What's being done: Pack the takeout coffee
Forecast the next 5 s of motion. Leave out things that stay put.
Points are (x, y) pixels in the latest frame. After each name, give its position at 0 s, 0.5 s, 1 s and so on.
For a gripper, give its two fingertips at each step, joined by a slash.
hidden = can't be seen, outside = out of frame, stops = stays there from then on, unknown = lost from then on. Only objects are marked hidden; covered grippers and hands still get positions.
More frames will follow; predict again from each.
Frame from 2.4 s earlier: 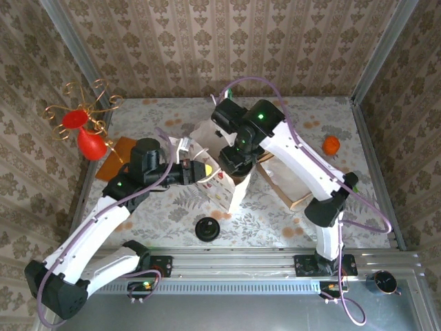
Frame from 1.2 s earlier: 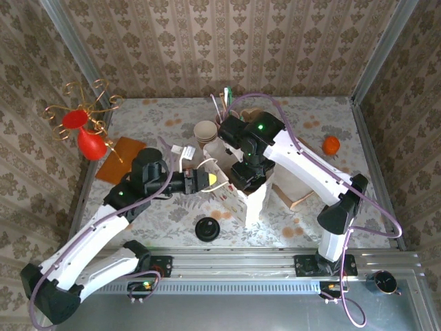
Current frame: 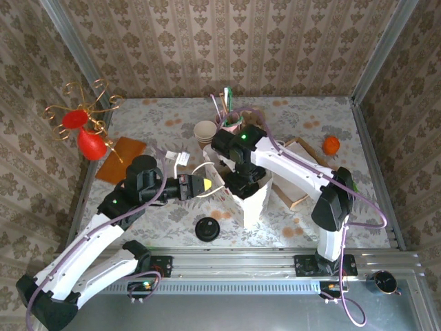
robot's right gripper: (240, 191)/(253, 180) (241, 191)/(254, 180) (242, 191)/(255, 181) (241, 191)/(255, 180) (241, 190)/(255, 180) (243, 192)/(257, 181) (249, 198)/(262, 188) stops

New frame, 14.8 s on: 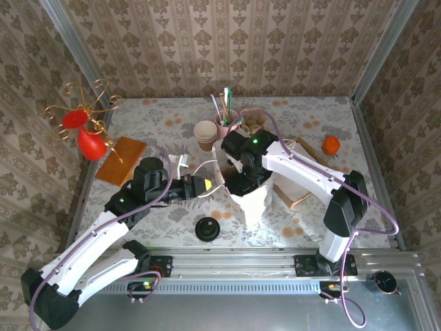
white patterned paper bag: (243, 183) (245, 180) (246, 178) (248, 176) (249, 175) (248, 175) stops
robot's left gripper: (210, 184)/(210, 184) (215, 179)/(215, 179) (216, 179)/(216, 179) (216, 180)/(217, 180) (216, 179)/(217, 179) (217, 177)/(217, 177) (214, 170)/(214, 170) stops
robot's right gripper: (238, 195)/(260, 181) (238, 192)/(260, 177) (237, 190)/(260, 176) (238, 185)/(260, 171) (239, 183)/(259, 172) (240, 181)/(257, 172) (238, 180)/(254, 172) (234, 181)/(258, 169) (236, 179)/(259, 168) stops

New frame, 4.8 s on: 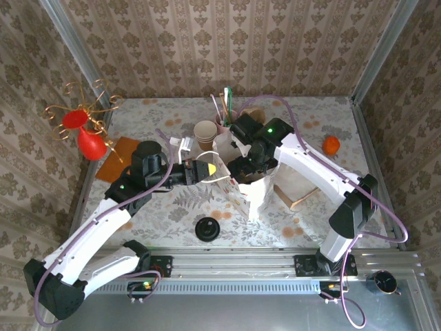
robot's left gripper: (215, 169)/(215, 169) (214, 168)/(214, 168) (214, 168)/(214, 168) (214, 168)/(214, 168) (210, 168)/(216, 167) (162, 153)/(178, 149) (165, 172)/(182, 164) (176, 148)/(193, 141) (181, 141)/(196, 136) (196, 108)/(207, 104) (210, 103)/(219, 101)
robot's right gripper: (237, 178)/(261, 166) (237, 177)/(261, 166) (238, 173)/(263, 161) (237, 161)/(260, 150) (244, 155)/(265, 145) (265, 152)/(289, 146) (294, 153)/(318, 159) (298, 153)/(316, 164) (294, 156)/(309, 167) (292, 157)/(305, 167) (292, 157)/(304, 167)

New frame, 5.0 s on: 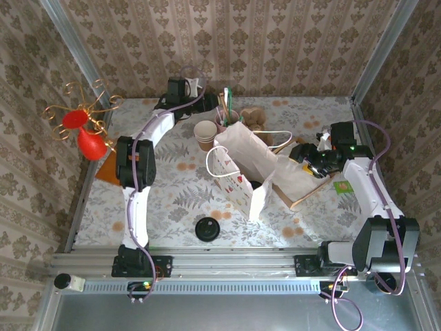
white wrapped straw: (218, 112) (218, 112) (219, 112) (219, 112) (214, 112) (193, 100) (234, 133) (247, 153) hidden hidden hidden
robot's left gripper: (210, 103)/(219, 101) (215, 96)/(221, 94) (220, 99)/(220, 99) (222, 97)/(222, 97) (215, 87)/(215, 87) (178, 66)/(178, 66) (228, 100)/(228, 100) (244, 121)/(247, 120) (241, 123)/(249, 121) (213, 117)/(227, 118) (183, 153)/(203, 153)
robot's right gripper: (292, 157)/(304, 167) (292, 157)/(304, 166) (291, 157)/(303, 166) (291, 157)/(303, 166) (293, 154)/(304, 163) (294, 153)/(305, 161) (294, 147)/(306, 155) (293, 150)/(306, 158) (294, 151)/(308, 158) (294, 153)/(308, 160) (296, 153)/(312, 161)

